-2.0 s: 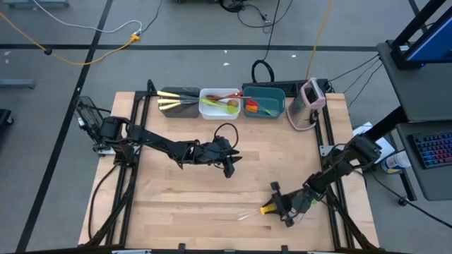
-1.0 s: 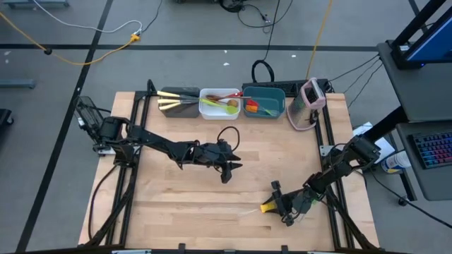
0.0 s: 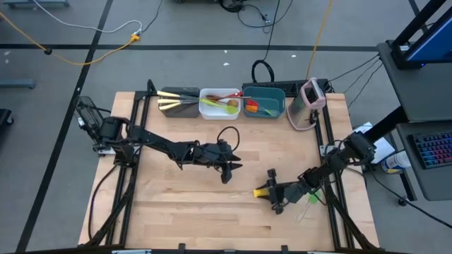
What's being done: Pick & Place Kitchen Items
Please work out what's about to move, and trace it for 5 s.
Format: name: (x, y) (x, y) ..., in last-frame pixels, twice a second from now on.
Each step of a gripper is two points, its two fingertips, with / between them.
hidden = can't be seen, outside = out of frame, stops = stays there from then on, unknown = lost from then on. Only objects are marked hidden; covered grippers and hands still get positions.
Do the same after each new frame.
yellow silicone spatula with clear handle: (250, 194) (244, 183) (249, 151) (258, 122) (260, 111) stops
robot's left gripper: (241, 160)/(242, 165) (240, 168)/(241, 174) (239, 175)/(240, 181) (238, 175)/(240, 180) (237, 175)/(239, 180) (237, 175)/(239, 180) (237, 172)/(240, 177) (237, 172)/(240, 177) (237, 170)/(240, 176) (238, 163)/(241, 168) (240, 151)/(242, 156)
robot's right gripper: (257, 196)/(256, 190) (253, 186)/(252, 180) (252, 158)/(253, 153) (265, 125)/(268, 121) (266, 120)/(267, 116) (264, 115)/(265, 111) (264, 113)/(266, 108) (266, 109)/(270, 103) (254, 125)/(257, 119) (247, 158)/(250, 148) (266, 198)/(264, 188)

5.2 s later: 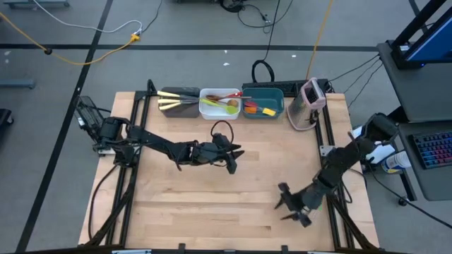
green silicone spatula with clear handle: (309, 207) hidden hidden hidden hidden hidden hidden hidden (287, 207) stops
robot's right gripper: (280, 219)/(274, 209) (292, 230)/(285, 221) (305, 224)/(298, 215) (313, 206)/(306, 198) (310, 207)/(302, 200) (305, 203)/(303, 202) (281, 197)/(281, 196) (272, 194)/(272, 193) (287, 205)/(286, 202) (297, 205)/(296, 201) (298, 202)/(297, 198)

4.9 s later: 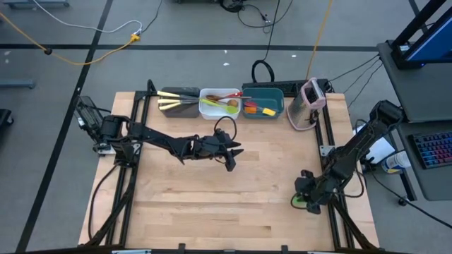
green silicone spatula with clear handle: (288, 207) (286, 207) (284, 208) (281, 202) (275, 179) (270, 150) (268, 125) (264, 111) (261, 107) stops
robot's right gripper: (298, 202)/(298, 198) (299, 205)/(297, 197) (297, 202)/(294, 197) (291, 198)/(290, 194) (281, 180)/(280, 176) (276, 154)/(277, 150) (272, 126)/(272, 123) (272, 116)/(273, 113) (271, 112)/(272, 108) (272, 109)/(273, 104) (271, 108)/(273, 101)

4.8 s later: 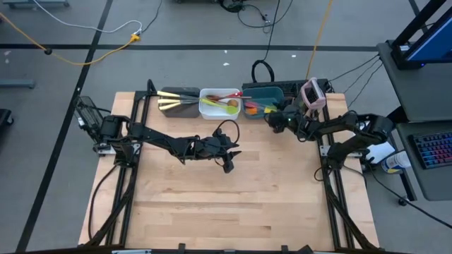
robot's left gripper: (239, 146)/(241, 151) (239, 146)/(241, 152) (239, 145)/(241, 151) (231, 142)/(233, 145) (220, 134)/(220, 134) (203, 123)/(203, 123) (189, 116)/(189, 116) (180, 120)/(180, 121) (173, 120)/(173, 121) (175, 124)/(175, 124) (169, 122)/(169, 123)
robot's right gripper: (271, 109)/(273, 102) (266, 107)/(269, 100) (255, 123)/(257, 117) (250, 131)/(251, 129) (250, 140)/(250, 140) (262, 138)/(262, 138) (272, 136)/(272, 136) (281, 144)/(281, 144) (291, 142)/(291, 142) (298, 147)/(298, 147) (300, 146)/(300, 146)

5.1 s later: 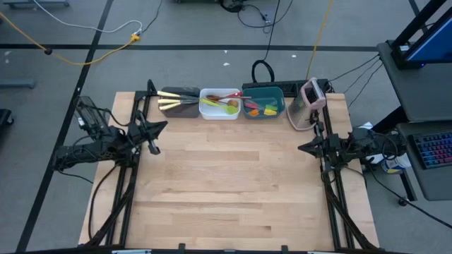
robot's left gripper: (168, 122)/(168, 122) (172, 127)/(172, 128) (175, 135)/(175, 135) (176, 144)/(176, 144) stops
robot's right gripper: (300, 146)/(300, 146) (299, 147)/(299, 147) (289, 153)/(289, 153) (285, 155)/(285, 155) stops

